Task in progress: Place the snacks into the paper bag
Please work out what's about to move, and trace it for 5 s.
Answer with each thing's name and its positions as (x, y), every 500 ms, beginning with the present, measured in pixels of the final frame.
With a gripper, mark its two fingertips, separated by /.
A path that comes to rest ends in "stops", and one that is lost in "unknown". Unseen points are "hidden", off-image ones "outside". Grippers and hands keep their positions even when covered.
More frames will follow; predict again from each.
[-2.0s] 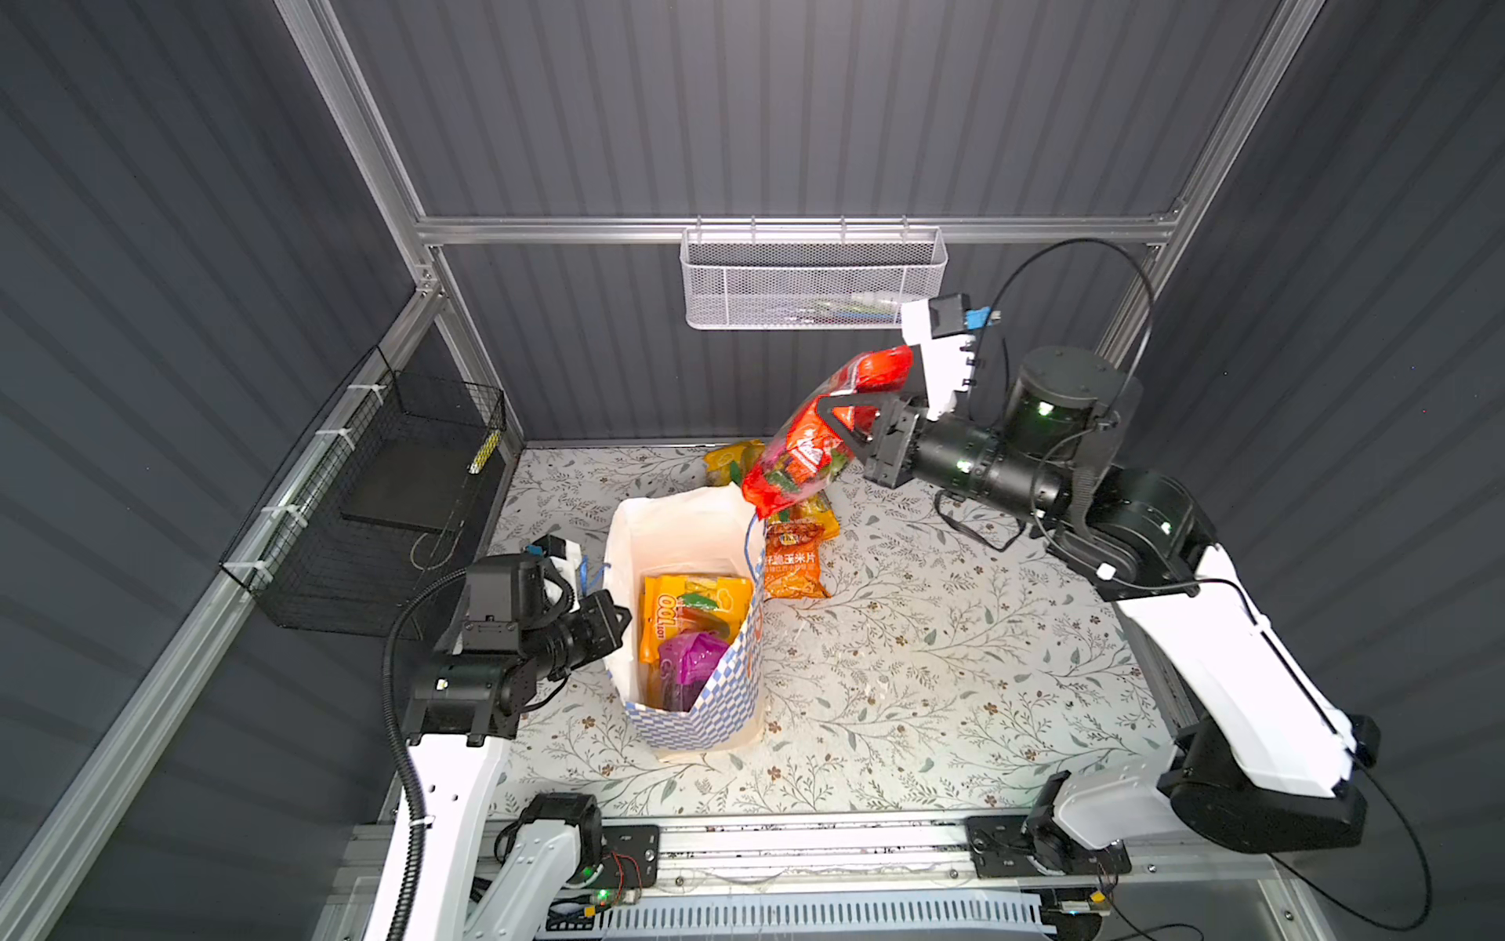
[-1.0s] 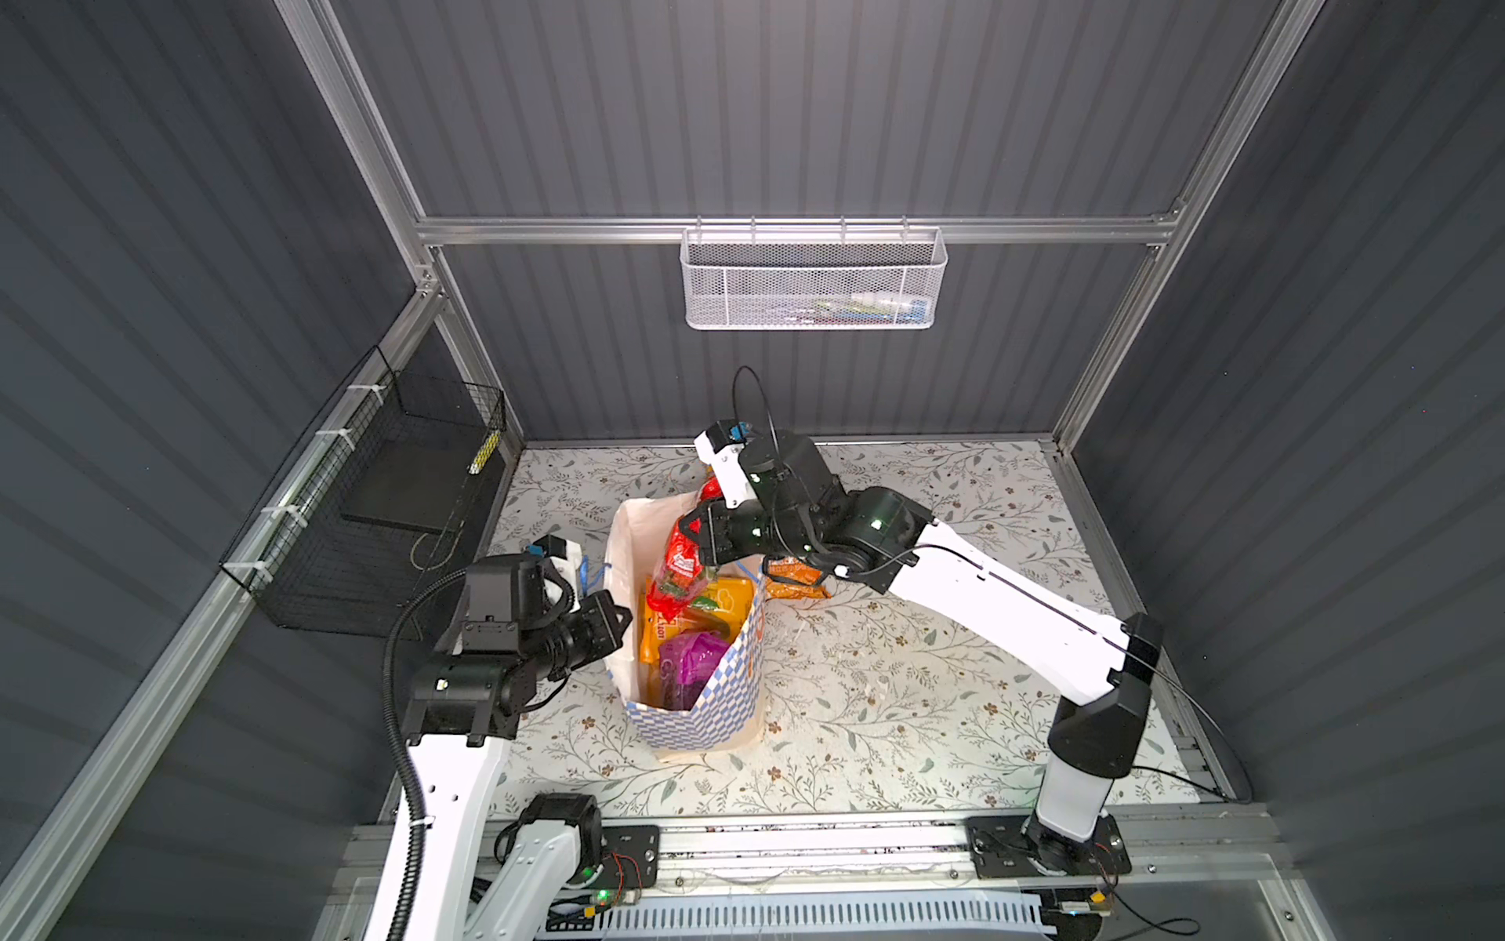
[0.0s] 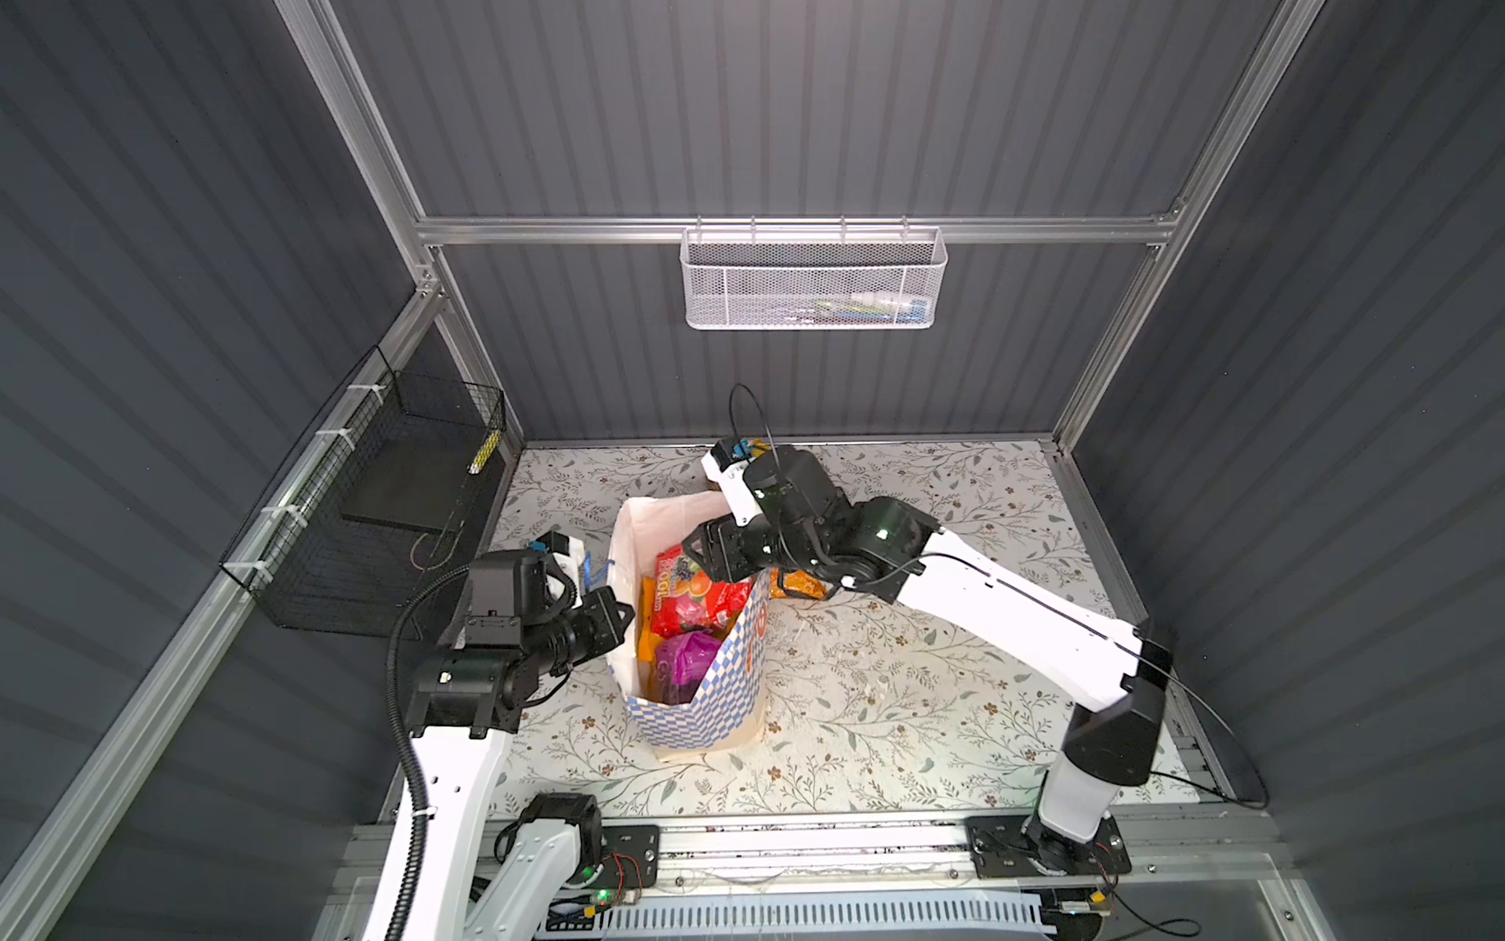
blue checkered paper bag: (689, 621) (689, 621) (693, 620) (701, 619) (806, 586) (930, 591) (917, 561) stops
red snack packet: (696, 590) (698, 587) (703, 586) (712, 586) (818, 556) (943, 560) (927, 535) (915, 539) stops
magenta snack packet: (687, 663) (687, 663) (688, 660) (691, 652) (748, 607) hidden (898, 583) (891, 595) stops
yellow-orange snack pouch: (689, 623) (689, 623) (691, 622) (696, 619) (752, 581) hidden hidden (919, 590) stops
left gripper: (635, 607)/(635, 614) (634, 608)/(634, 615) (636, 601)/(636, 608) (642, 583)/(642, 590) (746, 539)/(745, 548) (890, 524)/(888, 539) (898, 506)/(892, 529) (884, 501)/(870, 546) (774, 480)/(771, 508) (778, 459)/(778, 487) (780, 468)/(777, 491)
right gripper: (684, 539)/(701, 567) (720, 529)/(736, 555) (747, 534)/(756, 551) (767, 503)/(769, 513) (899, 468)/(899, 475) (989, 473)/(991, 480) (998, 482)/(1000, 489) (1030, 506)/(1030, 513) (1025, 518)/(1025, 525) stops

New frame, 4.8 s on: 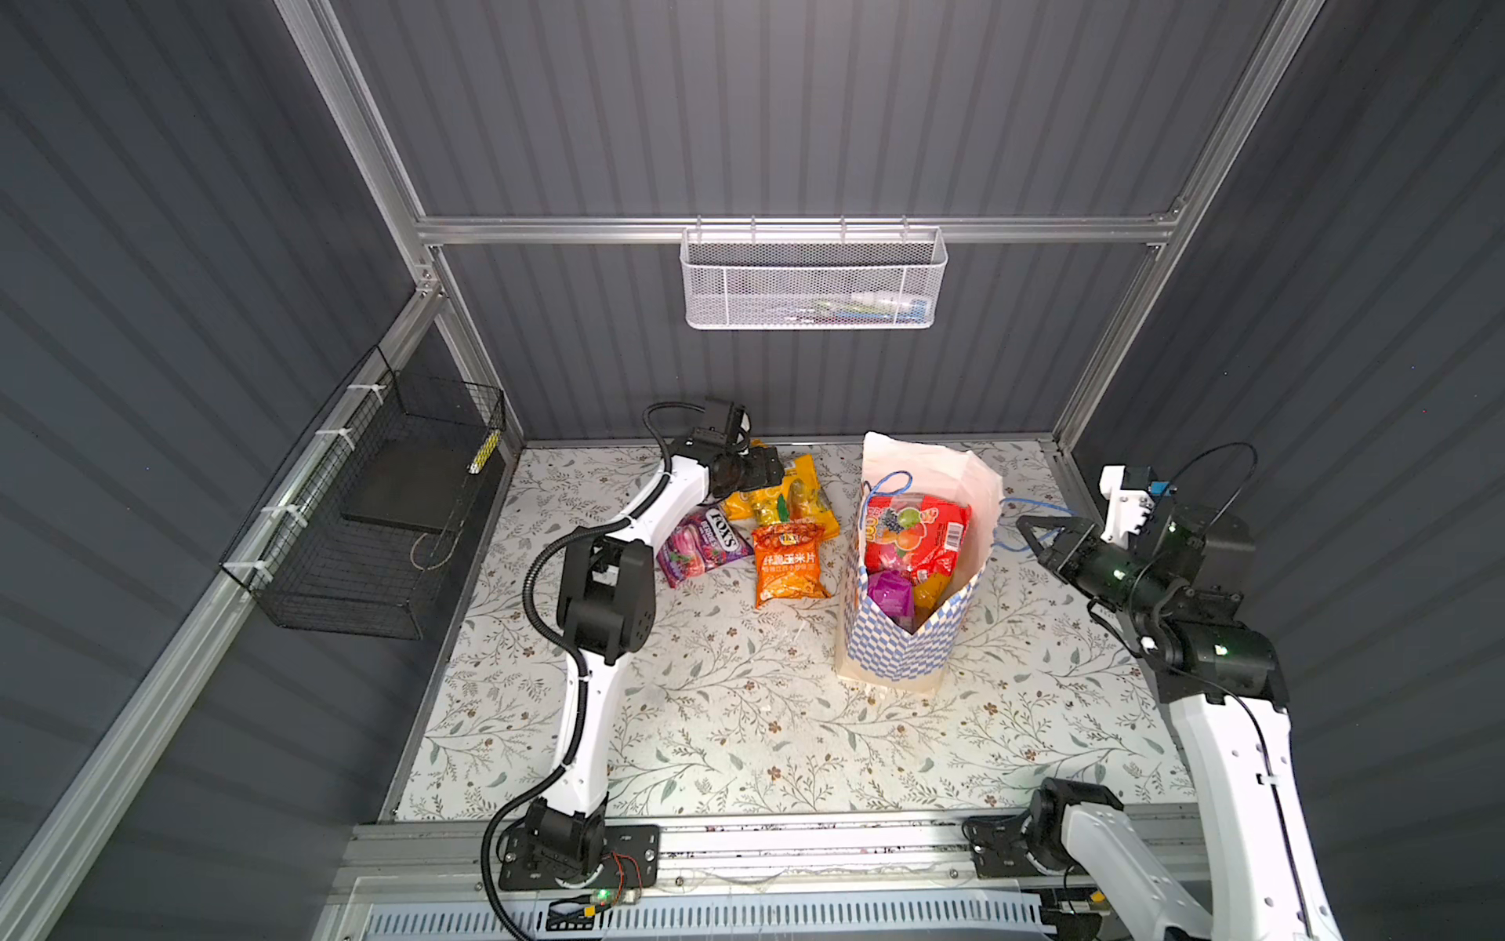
yellow mango snack pouch: (788, 496) (788, 496) (790, 499) (757, 447) (804, 406) (911, 399) (965, 479) (929, 532) (928, 570) (929, 585) (931, 588)
left gripper: (781, 456)/(778, 487) (778, 485)/(776, 496) (774, 487)/(771, 494) (748, 428)/(748, 435) (801, 383)/(800, 392) (908, 373)/(905, 383) (960, 451)/(958, 460) (936, 506)/(934, 514) (935, 552)/(932, 561) (934, 564)/(927, 580) (931, 526)/(921, 550)

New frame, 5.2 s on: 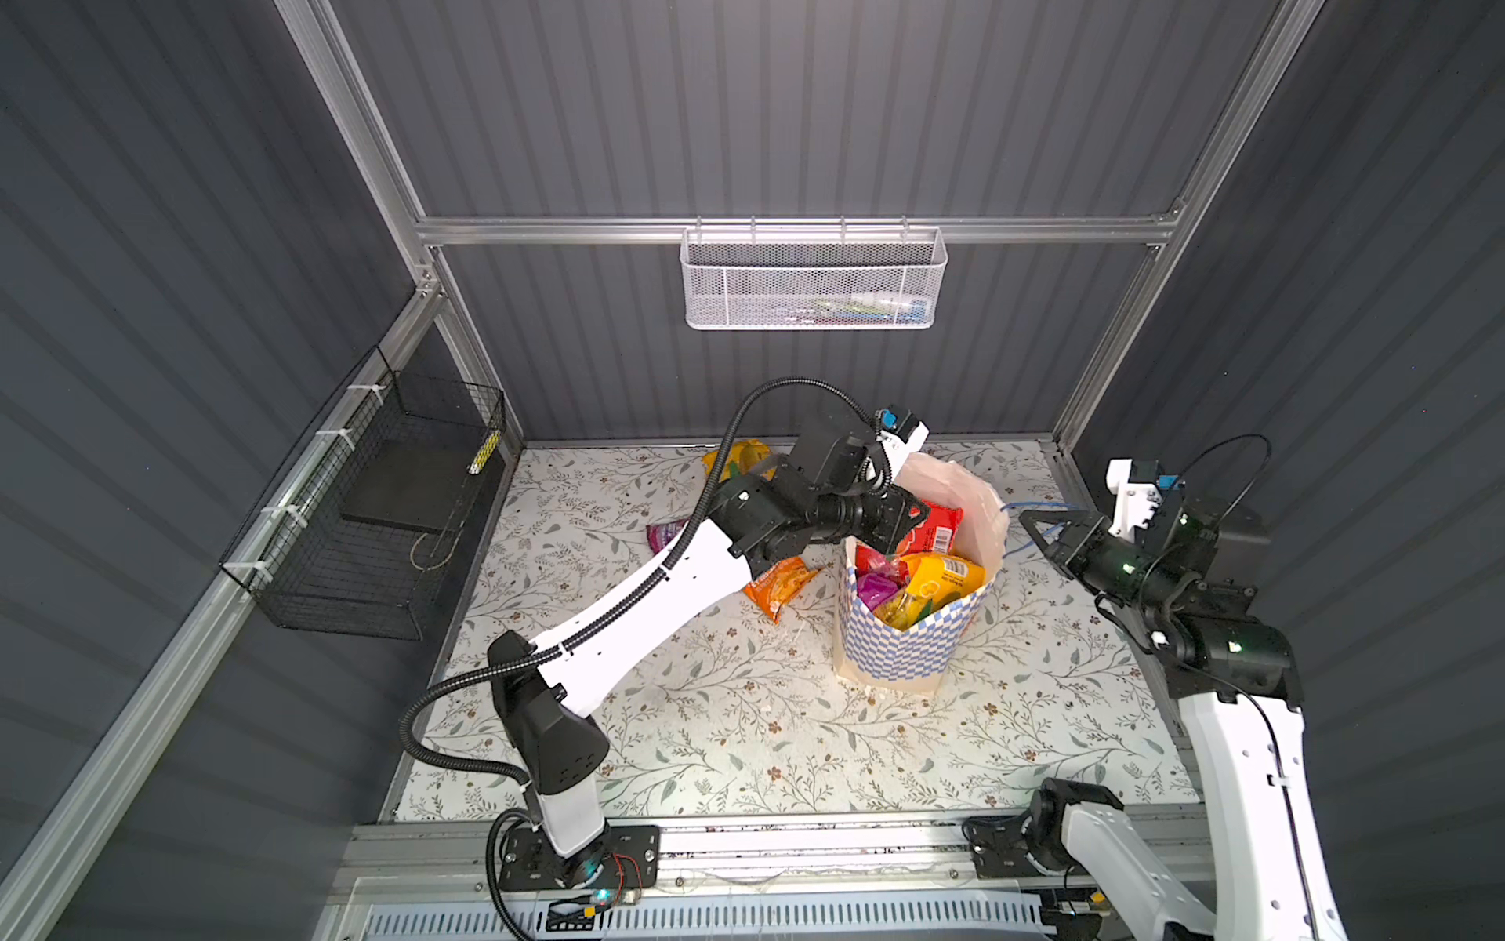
left gripper: (929, 503)/(917, 529) (946, 546)/(930, 575) (962, 576)/(941, 605) (952, 514)/(929, 552) (850, 466)/(833, 514) (759, 456)/(759, 488) (722, 454)/(730, 481) (732, 459)/(740, 478) (735, 470)/(737, 480) (736, 473)/(736, 480) (732, 445)/(732, 452)

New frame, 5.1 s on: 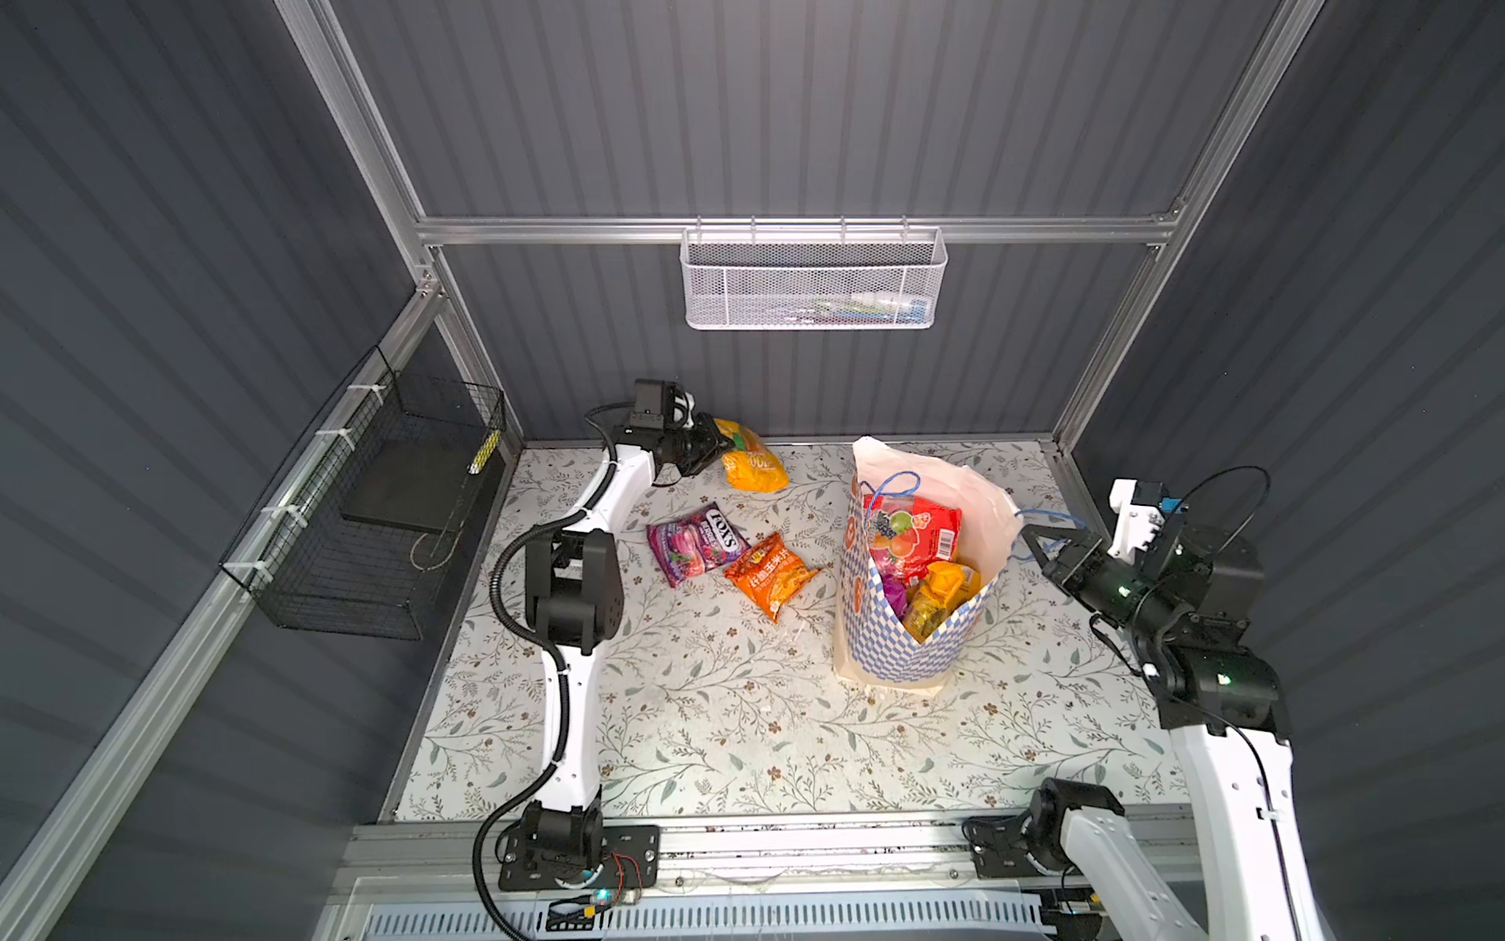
yellow Lot 100 gummy bag: (750, 456) (743, 437) (729, 427) (732, 408) (776, 409) (928, 472) (928, 527) (935, 568) stops
left gripper: (731, 438)/(731, 445) (724, 421)/(724, 428) (712, 411)/(712, 418) (717, 394)/(717, 402) (757, 398)/(757, 407) (921, 457)/(920, 464) (939, 507)/(936, 515) (949, 548)/(943, 559) (945, 536)/(933, 556) (953, 501)/(930, 527) (962, 515)/(938, 546)

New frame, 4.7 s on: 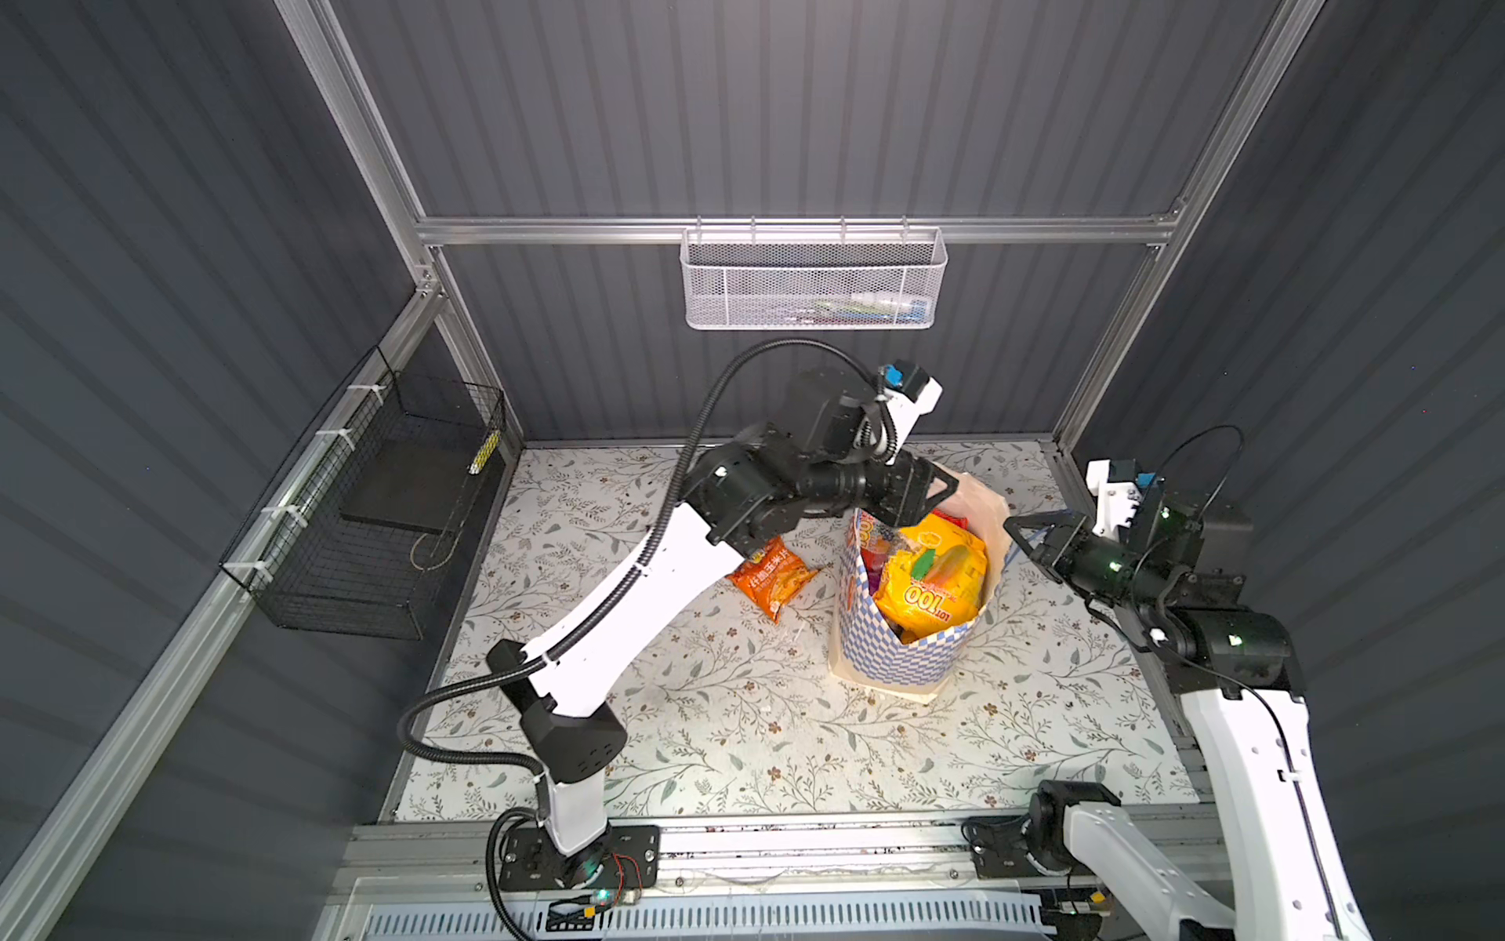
left gripper: (959, 480)/(931, 508) (963, 539)/(943, 571) (964, 518)/(942, 557) (823, 514)/(813, 567) (745, 514)/(745, 557) (714, 505)/(719, 536) (713, 509)/(714, 528) (703, 527)/(701, 538) (709, 503)/(708, 513) (743, 456)/(743, 466) (910, 456)/(905, 489)

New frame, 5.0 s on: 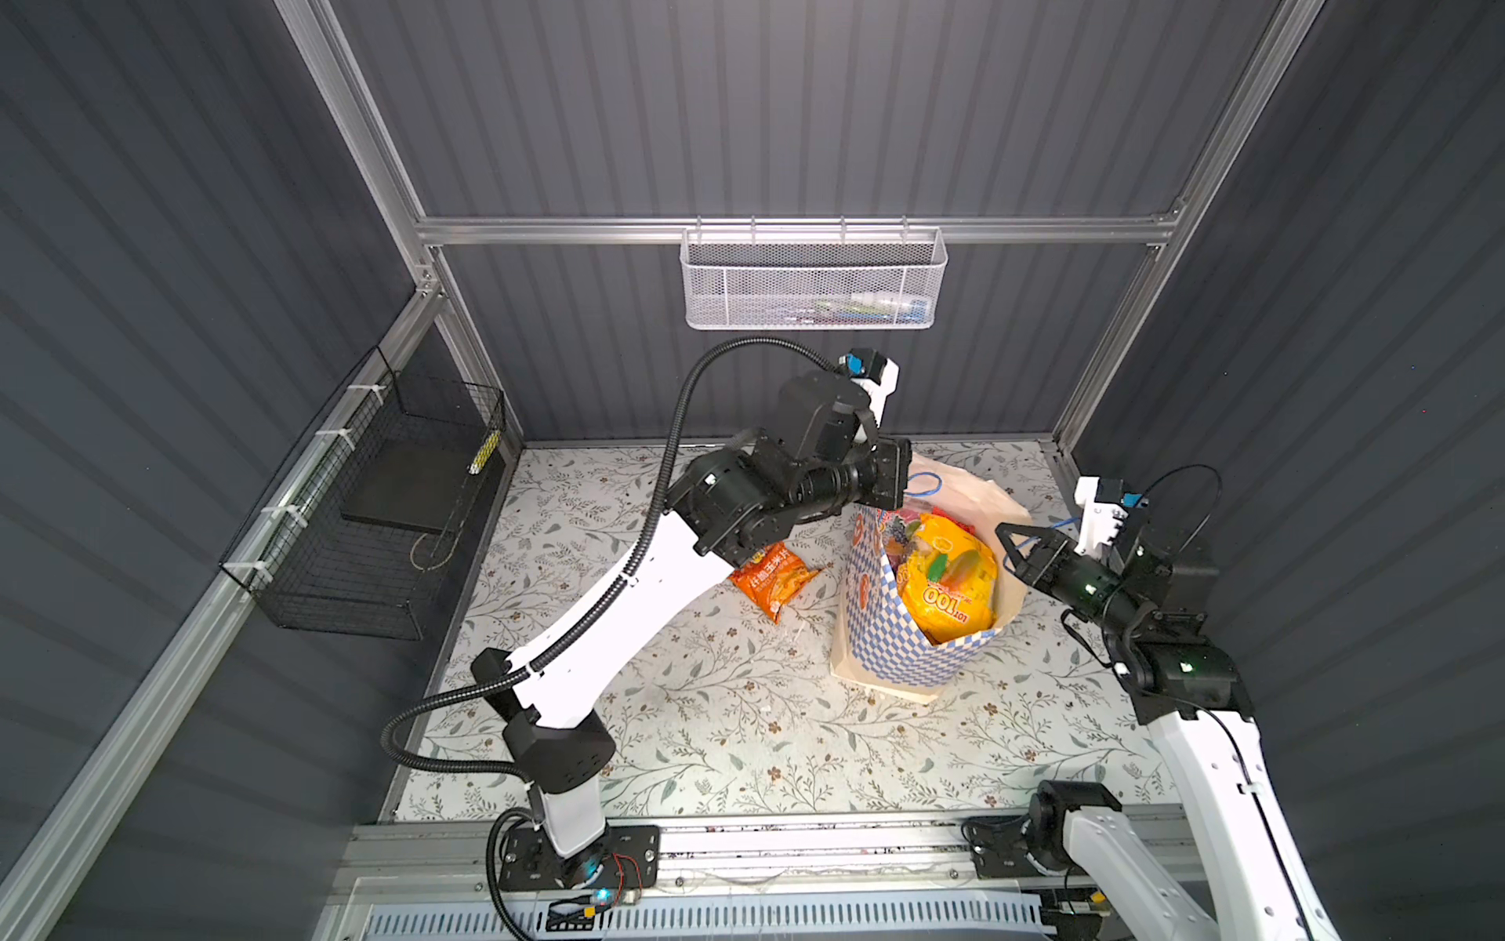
purple Fox's candy bag: hidden (706, 543) (707, 543) (708, 543) (710, 538) (707, 514) (766, 458) (935, 462) (974, 486) (914, 467) hidden
left gripper: (910, 456)/(905, 489) (722, 468)/(729, 506) (715, 486)/(720, 520) (710, 507)/(711, 532) (704, 520)/(703, 529) (694, 498)/(694, 507) (748, 447)/(748, 458) (914, 457)/(912, 471) (1008, 503)/(1004, 515) (952, 473)/(952, 485) (938, 494)/(945, 506)

